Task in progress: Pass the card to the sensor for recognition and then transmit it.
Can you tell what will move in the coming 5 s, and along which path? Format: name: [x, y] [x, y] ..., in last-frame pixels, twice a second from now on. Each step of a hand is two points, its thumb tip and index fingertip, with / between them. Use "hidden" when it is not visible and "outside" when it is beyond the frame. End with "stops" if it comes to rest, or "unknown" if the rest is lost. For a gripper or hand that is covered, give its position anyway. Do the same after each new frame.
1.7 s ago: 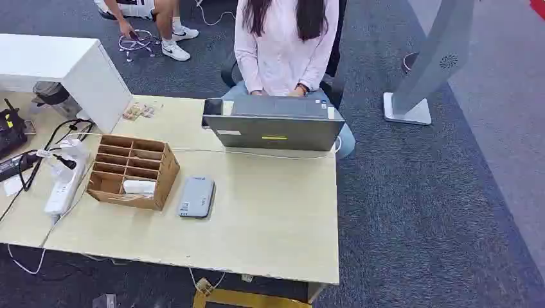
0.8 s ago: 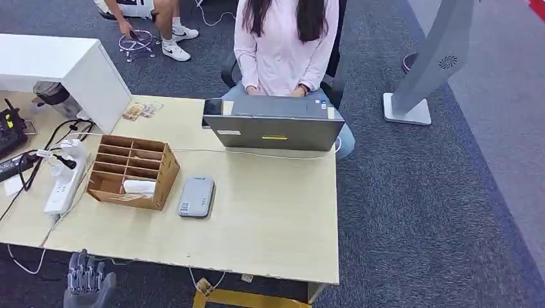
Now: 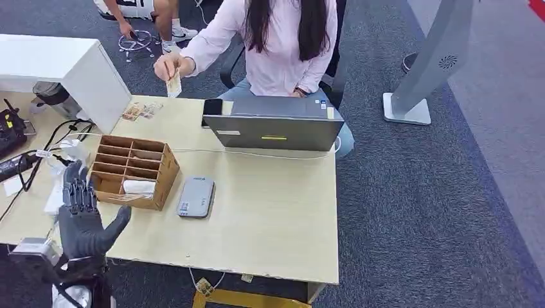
yellow printed card: [174, 83] [170, 133] [162, 142] [146, 121] [145, 119] [159, 135] [174, 153] [189, 172] [192, 168] [178, 127] [166, 88]
robot hand: [127, 208]/[91, 180] [155, 179]/[117, 134] [159, 157]/[131, 98] [148, 130]/[137, 94] [148, 123]/[146, 109] [161, 138]/[160, 128] [175, 158]/[174, 146] [190, 177]/[189, 165] [193, 171]/[190, 159] [178, 130]/[175, 117] [164, 93]/[159, 75]
human hand, pink sleeve on the left: [172, 72]/[167, 78] [179, 118]/[174, 124] [170, 131]/[169, 137] [150, 112]/[153, 118] [159, 97]/[162, 104] [191, 94]/[191, 101] [223, 94]/[222, 100] [255, 94]/[253, 100] [261, 94]/[259, 100] [213, 85]/[214, 97] [166, 78]/[169, 94]

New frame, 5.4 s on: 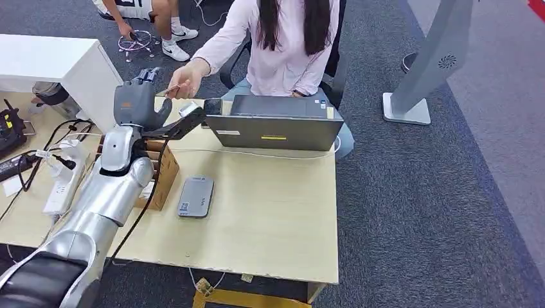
yellow printed card: [169, 90] [191, 105] stops
yellow printed card: hidden hidden hidden [131, 197] [131, 197] [131, 197] [131, 197] [132, 197] [134, 194] [136, 192] [144, 200]
brown divided organizer box: [133, 172] [133, 172] [133, 172] [133, 172] [133, 172] [133, 172] [133, 172] [133, 172] [133, 172] [133, 172] [127, 187]
robot hand: [169, 100]/[158, 69] [181, 170]/[174, 123] [171, 222]/[170, 179] [141, 222]/[134, 178] [132, 220]/[125, 175] [129, 218]/[124, 172] [128, 213]/[121, 167] [129, 201]/[122, 162] [132, 198]/[129, 172] [135, 195]/[137, 183] [137, 194]/[138, 185]
human hand, pink sleeve on the left: [171, 87]/[169, 96] [196, 88]/[181, 92] [265, 90]/[263, 97] stops
background person's hand: [135, 35]/[129, 40] [115, 34]/[110, 39] outside outside outside outside outside outside outside outside outside

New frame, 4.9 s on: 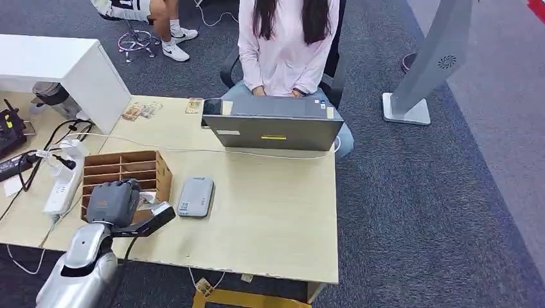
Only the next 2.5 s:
yellow printed card: [144, 200] [142, 199] [152, 185] [150, 133] [153, 93] [157, 88]
robot hand: [137, 194]/[138, 185] [135, 191]/[136, 180] [145, 179]/[150, 173] [142, 124]/[147, 119] [146, 83]/[148, 77] [151, 79]/[152, 72]
human hand, pink sleeve on the left: [264, 92]/[262, 98] [264, 92]/[262, 98] [264, 92]/[262, 98] [225, 84]/[226, 98] [164, 76]/[166, 99] [157, 77]/[156, 97]

